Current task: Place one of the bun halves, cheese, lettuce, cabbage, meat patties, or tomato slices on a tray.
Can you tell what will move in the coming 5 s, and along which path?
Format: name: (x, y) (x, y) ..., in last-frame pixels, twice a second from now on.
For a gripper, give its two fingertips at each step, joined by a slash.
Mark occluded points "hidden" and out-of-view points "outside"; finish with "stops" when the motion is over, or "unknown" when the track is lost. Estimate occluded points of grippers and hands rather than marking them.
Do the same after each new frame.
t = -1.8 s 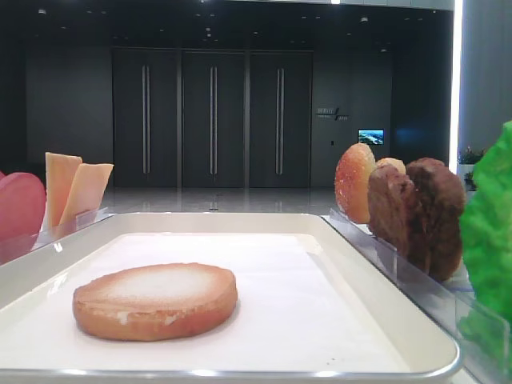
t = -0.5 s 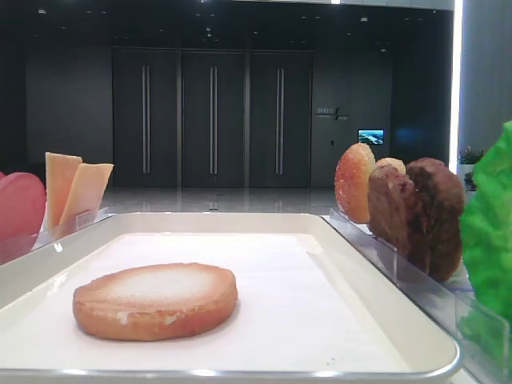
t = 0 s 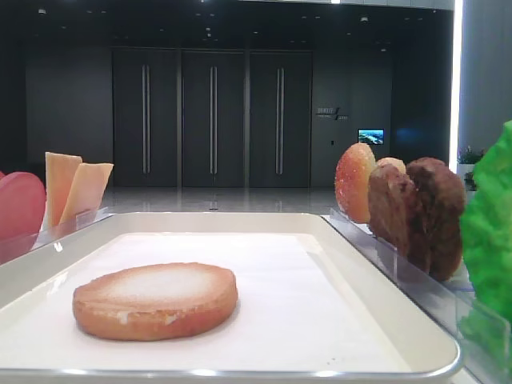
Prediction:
green lettuce leaf: (509, 226) (509, 226) (509, 226) (509, 226) (509, 226) (509, 226) (509, 226) (509, 226) (509, 226) (504, 198) (494, 134)

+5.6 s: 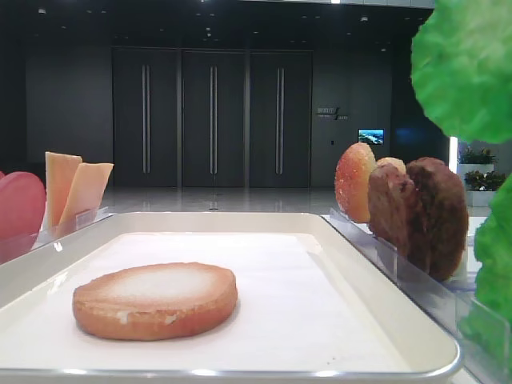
green lettuce leaf: (482, 62) (243, 41) (4, 20) (91, 159) (84, 206) (105, 240) (110, 254) (119, 258) (126, 265) (130, 276) (134, 286)
black robot gripper: outside outside (26, 28)/(32, 40) (126, 89)/(138, 105) (124, 133)/(136, 147) (136, 162)/(150, 173) (151, 179)/(164, 187) (164, 191)/(177, 197) (191, 185)/(211, 194) (242, 154)/(278, 171) (284, 128)/(334, 152)

